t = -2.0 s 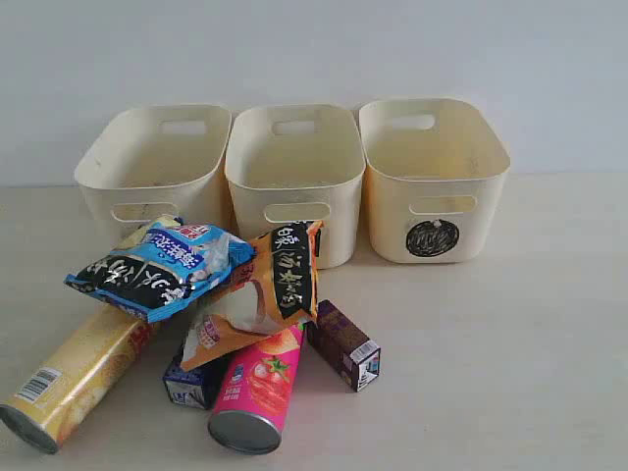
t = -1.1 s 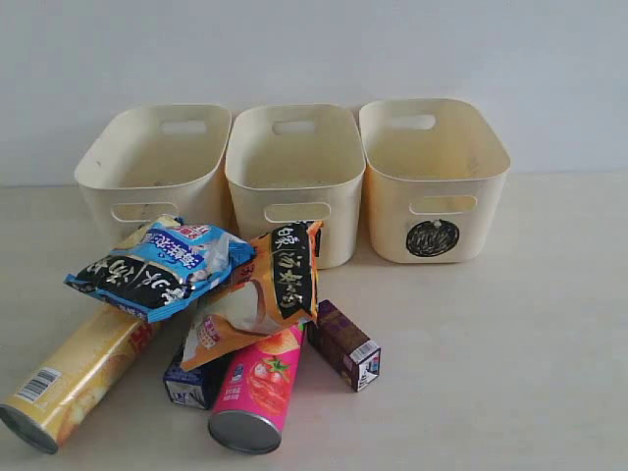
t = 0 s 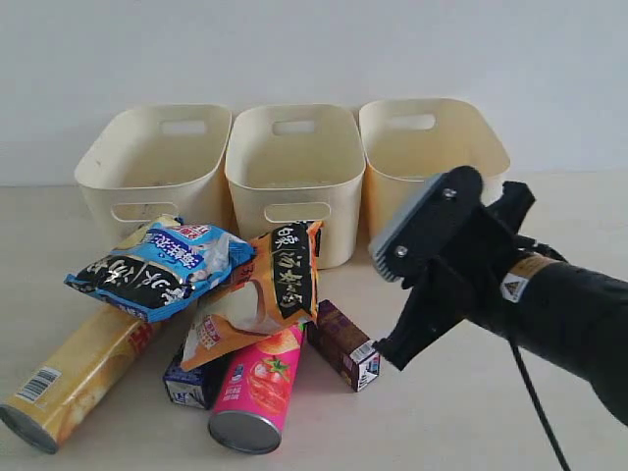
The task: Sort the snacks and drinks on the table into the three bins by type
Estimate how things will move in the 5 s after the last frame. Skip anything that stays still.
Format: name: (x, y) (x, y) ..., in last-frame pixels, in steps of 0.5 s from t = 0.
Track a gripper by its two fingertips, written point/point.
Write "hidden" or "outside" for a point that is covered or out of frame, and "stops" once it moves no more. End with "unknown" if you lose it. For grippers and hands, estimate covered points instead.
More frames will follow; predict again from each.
blue noodle bag: (160, 269) (160, 269) (160, 269) (160, 269) (160, 269) (160, 269) (160, 269) (160, 267) (159, 260) (134, 239) (135, 179)
yellow chip can: (96, 351) (96, 351) (96, 351) (96, 351) (96, 351) (96, 351) (96, 351) (96, 351) (97, 352) (107, 356) (119, 362)
robot's right gripper: (394, 250)/(394, 250) (258, 268)/(258, 268) (127, 389)/(146, 311) (131, 308)/(136, 260) (137, 191)/(144, 176) (141, 328)/(150, 231) (154, 353)/(154, 268) (166, 335)/(158, 261) (158, 299)/(156, 275) (116, 262)/(114, 239) (96, 187)/(96, 159)

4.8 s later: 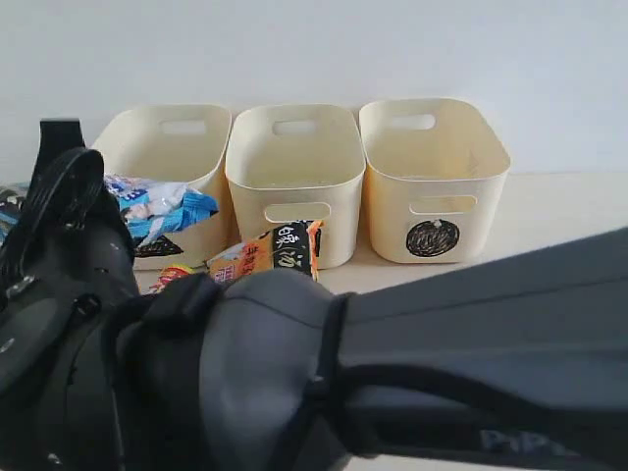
blue noodle bag: (96, 216) (192, 125) (306, 78) (413, 73) (439, 80) (431, 126) (427, 172) (416, 180) (407, 186) stops
robot's right gripper: (77, 231)/(74, 205) (175, 115)/(181, 85) (300, 73)/(316, 50) (406, 57)/(425, 46) (444, 42)/(462, 37) (425, 95)/(440, 94) (413, 105)/(480, 108) (388, 60)/(389, 60) (481, 21)/(481, 21) (550, 103)/(550, 103) (303, 204)/(303, 203)

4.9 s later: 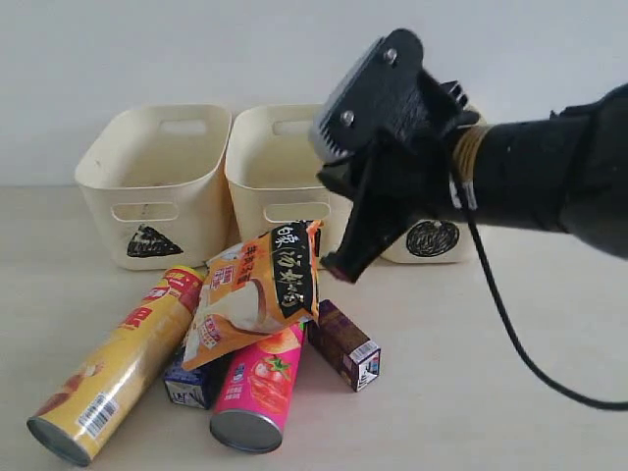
orange noodle bag: (255, 291) (255, 291) (255, 291) (255, 291) (251, 288) (259, 282) (253, 231) (247, 181) (323, 123) (420, 63) (442, 82)
pink chip can: (267, 353) (267, 353) (267, 353) (267, 353) (265, 352) (275, 347) stops
robot's right gripper: (332, 171)/(332, 171) (306, 312)/(289, 231) (327, 350)/(286, 286) (311, 344)/(271, 285) (289, 320)/(249, 263) (296, 309)/(273, 284) (269, 263)/(249, 238) (275, 194)/(258, 161) (366, 138)/(363, 105) (443, 79)/(462, 54) (439, 101)/(461, 92)

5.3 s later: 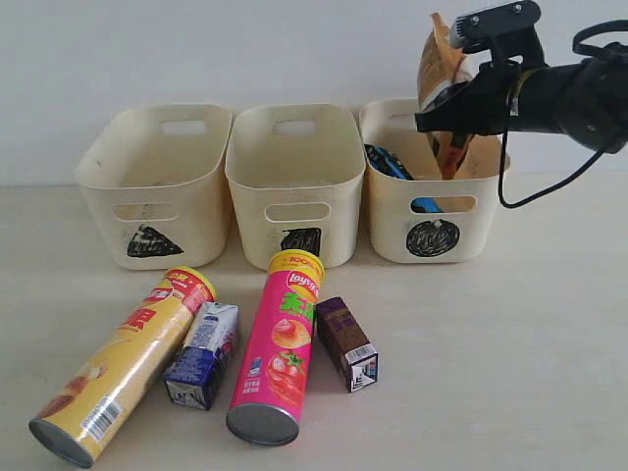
orange noodle bag: (446, 97) (428, 173) (428, 173) (428, 173) (428, 173) hidden (428, 173) stops
purple drink carton: (346, 344) (346, 344) (346, 344) (346, 344) (346, 344) (346, 344) (346, 344) (346, 344) (348, 344) (362, 318) (371, 315)
pink chip can: (279, 346) (279, 346) (279, 346) (279, 346) (279, 346) (279, 346) (279, 346) (279, 346) (269, 346) (280, 347) (294, 348)
robot's right gripper: (439, 108)/(462, 102) (425, 123)/(478, 109) (461, 106)/(512, 93) (585, 119)/(585, 119) (506, 218)/(506, 218) (392, 281)/(392, 281) (325, 354)/(383, 303) (320, 373)/(374, 326) (336, 365)/(363, 340) (364, 348)/(378, 332) (367, 331)/(382, 315)

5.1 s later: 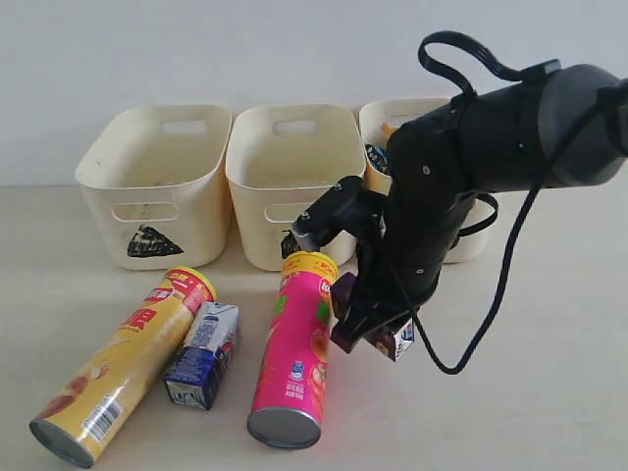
purple drink carton: (372, 316) (326, 220) (281, 125) (307, 118) (310, 226) (310, 232) (310, 232) (310, 232) (310, 232) (310, 232) hidden
robot's right gripper: (369, 331)/(383, 315) (335, 207)/(352, 192) (279, 140)/(295, 126) (304, 134)/(320, 124) (289, 145)/(333, 117) (313, 146)/(352, 124) (309, 178)/(309, 178) (216, 251)/(216, 251) (132, 323)/(181, 306) (169, 341)/(226, 317) (161, 367)/(234, 334)

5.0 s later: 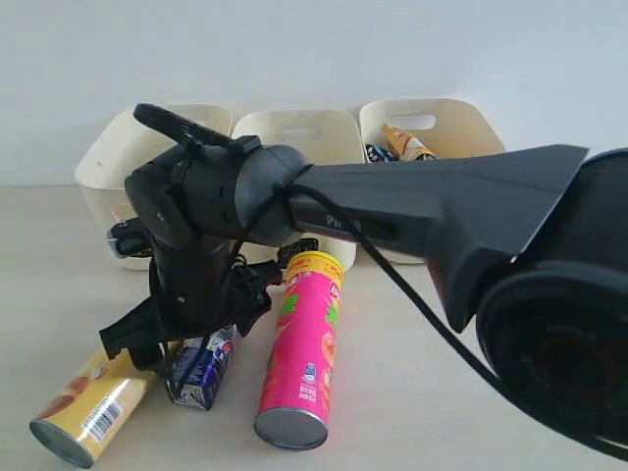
blue milk carton: (202, 355) (212, 352) (219, 350) (225, 340) (229, 287) (240, 199) (255, 118) (298, 122) (300, 132) (286, 175) (275, 209)
yellow chip can: (126, 365) (105, 359) (107, 360) (105, 360) (120, 364) (140, 369) (154, 373) (146, 371) (129, 367) stops
robot's right gripper: (161, 367)/(234, 334) (175, 372)/(243, 337) (189, 374)/(240, 348) (197, 372)/(238, 353) (189, 319)/(233, 301) (219, 216)/(255, 185) (239, 140)/(273, 116) (281, 139)/(313, 119) (280, 149)/(313, 134) (282, 160)/(327, 138) (321, 204)/(321, 204)

